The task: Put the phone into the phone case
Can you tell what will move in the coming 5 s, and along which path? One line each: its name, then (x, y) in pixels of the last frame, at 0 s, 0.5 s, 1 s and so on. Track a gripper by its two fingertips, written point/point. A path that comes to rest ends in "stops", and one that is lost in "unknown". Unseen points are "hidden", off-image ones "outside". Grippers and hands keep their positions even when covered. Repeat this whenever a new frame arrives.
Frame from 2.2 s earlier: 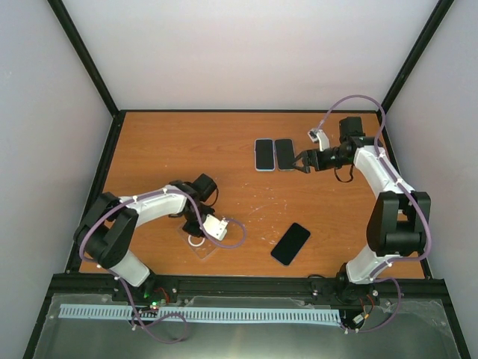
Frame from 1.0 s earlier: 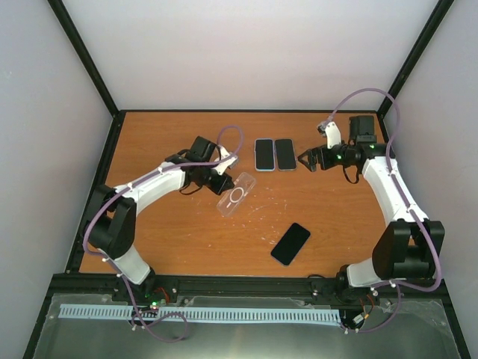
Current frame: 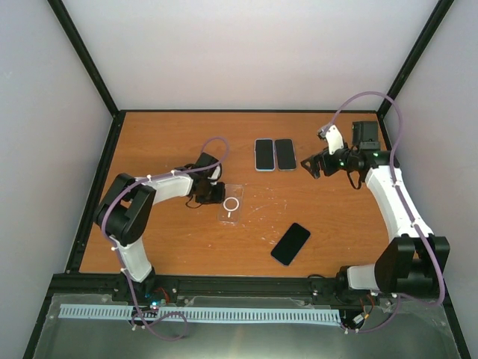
black phone: (291, 244) (291, 244) (291, 244) (291, 244) (291, 244) (289, 241) (285, 235) (275, 225) (264, 217) (258, 217) (256, 216)
robot's left gripper: (220, 200)/(224, 199) (216, 186)/(238, 186) (229, 184)/(246, 191) (235, 185)/(247, 195) (237, 189)/(247, 199) (237, 189)/(247, 199) (233, 191)/(244, 199) (227, 196)/(234, 198) (239, 210)/(241, 209) (244, 213)/(244, 212) (246, 216)/(246, 215)
robot's right gripper: (302, 164)/(324, 152) (304, 203)/(317, 181) (303, 235)/(302, 206) (303, 255)/(288, 230) (305, 252)/(285, 231) (303, 248)/(284, 233) (298, 241)/(282, 229) (286, 225)/(269, 213) (273, 215)/(256, 203) (269, 216)/(251, 205) (266, 215)/(248, 203)

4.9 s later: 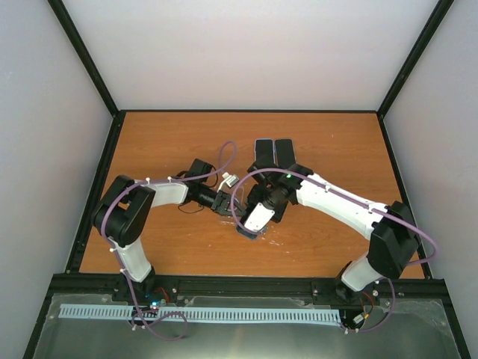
black phone: (256, 216) (254, 213) (239, 190) (230, 171) (227, 165) (226, 164) (234, 171) (248, 182) (251, 189) (251, 192) (244, 195)
robot's left gripper: (245, 215)/(246, 214) (247, 213)/(247, 213) (231, 192)/(231, 192) (220, 174)/(220, 175) (218, 168)/(217, 169) (218, 169)/(217, 170) (212, 164)/(213, 170) (207, 195)/(214, 195) (217, 210)/(222, 208) (221, 210)/(227, 209) (207, 195)/(214, 193)
robot's right gripper: (267, 216)/(249, 205) (267, 213)/(249, 201) (260, 201)/(244, 173) (241, 174)/(247, 147) (231, 165)/(237, 158) (229, 162)/(230, 161) (236, 167)/(237, 167) (251, 178)/(252, 178) (254, 184)/(254, 184) (254, 188)/(254, 188) (244, 192)/(245, 192)

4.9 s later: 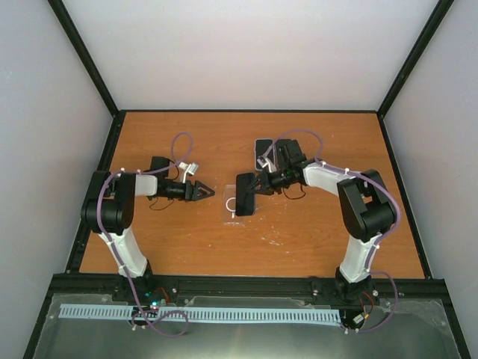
black phone: (246, 194) (236, 200) (234, 201) (233, 201) (234, 202) (236, 202) (236, 202) (236, 202) (231, 205) (227, 208) (227, 208)
robot's left gripper: (207, 195)/(214, 193) (207, 194)/(214, 193) (207, 196)/(214, 194) (207, 196)/(214, 194) (207, 197)/(214, 194) (207, 196)/(214, 194) (207, 196)/(214, 194) (207, 194)/(214, 193) (207, 194)/(214, 193) (205, 191)/(212, 192) (193, 189)/(204, 199)
robot's right gripper: (247, 190)/(247, 191) (237, 196)/(238, 196) (234, 197)/(235, 198) (235, 199)/(236, 199) (234, 199)/(237, 201) (233, 198)/(242, 200) (235, 196)/(246, 196) (247, 204)/(251, 204) (240, 208)/(241, 208) (239, 210)/(240, 209) (241, 214)/(242, 214)

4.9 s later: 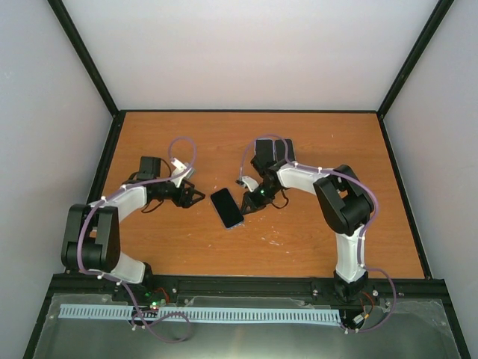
robot's left gripper: (194, 187)/(204, 196) (190, 190)/(201, 202) (187, 187)/(200, 198) (181, 181)/(195, 191) (181, 179)/(194, 190) (180, 179)/(194, 190) (180, 179)/(194, 190) (176, 179)/(192, 188) (175, 178)/(191, 186) (164, 172)/(182, 179) (157, 170)/(177, 176)
robot's right gripper: (241, 214)/(243, 213) (240, 216)/(242, 216) (235, 214)/(236, 213) (234, 213)/(235, 212) (241, 221)/(242, 221) (241, 223)/(242, 223) (237, 225)/(241, 220) (228, 231)/(239, 215) (216, 218)/(229, 204) (207, 212)/(219, 198) (206, 213)/(218, 201)

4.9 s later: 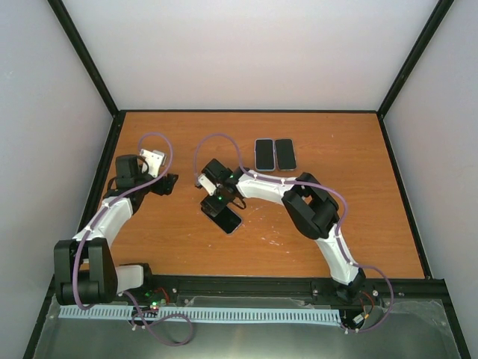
clear phone case: (221, 215) (221, 215) (221, 215) (221, 215) (218, 211) (213, 204) (207, 197) (206, 193) (205, 189) (206, 189) (212, 194)
black phone: (221, 215) (221, 215) (221, 215) (221, 215) (218, 211) (213, 204) (207, 197) (206, 193) (205, 189) (206, 190) (212, 195)
robot's left gripper: (158, 170)/(177, 176) (156, 169)/(177, 176) (154, 169)/(178, 176) (153, 168)/(177, 175) (162, 161)/(184, 168) (177, 175)/(188, 177) (186, 184)/(192, 185) (193, 187)/(195, 188) (193, 186)/(194, 186) (194, 188)/(194, 189) (197, 192)/(198, 195)
robot's right gripper: (207, 213)/(218, 201) (215, 224)/(229, 208) (214, 232)/(231, 213) (216, 229)/(232, 211) (216, 225)/(228, 209) (215, 214)/(225, 195) (210, 207)/(220, 187) (207, 203)/(216, 183) (206, 203)/(217, 178) (214, 190)/(222, 167) (213, 193)/(215, 177)

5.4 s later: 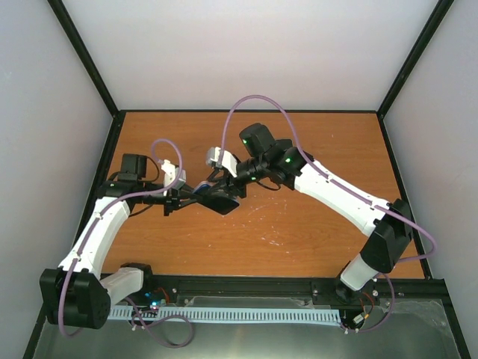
clear phone case: (217, 197) (218, 197) (218, 195) (220, 193) (219, 192) (220, 193) (220, 193) (221, 186) (221, 170) (218, 155) (220, 148)
black phone: (217, 198) (218, 198) (218, 196) (220, 194) (219, 193) (220, 194) (220, 194) (221, 187) (221, 171) (218, 155) (220, 148)
robot's left gripper: (201, 195)/(201, 198) (202, 194)/(202, 197) (202, 192)/(203, 195) (204, 189)/(205, 192) (204, 189)/(204, 192) (204, 189)/(204, 192) (205, 189)/(205, 191) (206, 183)/(206, 189) (201, 160)/(204, 172) (211, 157)/(211, 163) (214, 156)/(214, 157)
robot's right gripper: (208, 193)/(209, 181) (208, 192)/(209, 181) (209, 184)/(209, 183) (210, 184)/(211, 178) (208, 189)/(209, 177) (205, 184)/(205, 182) (216, 196)/(218, 185) (224, 195)/(224, 193) (225, 169)/(226, 168) (221, 158)/(222, 158) (225, 150)/(226, 149)

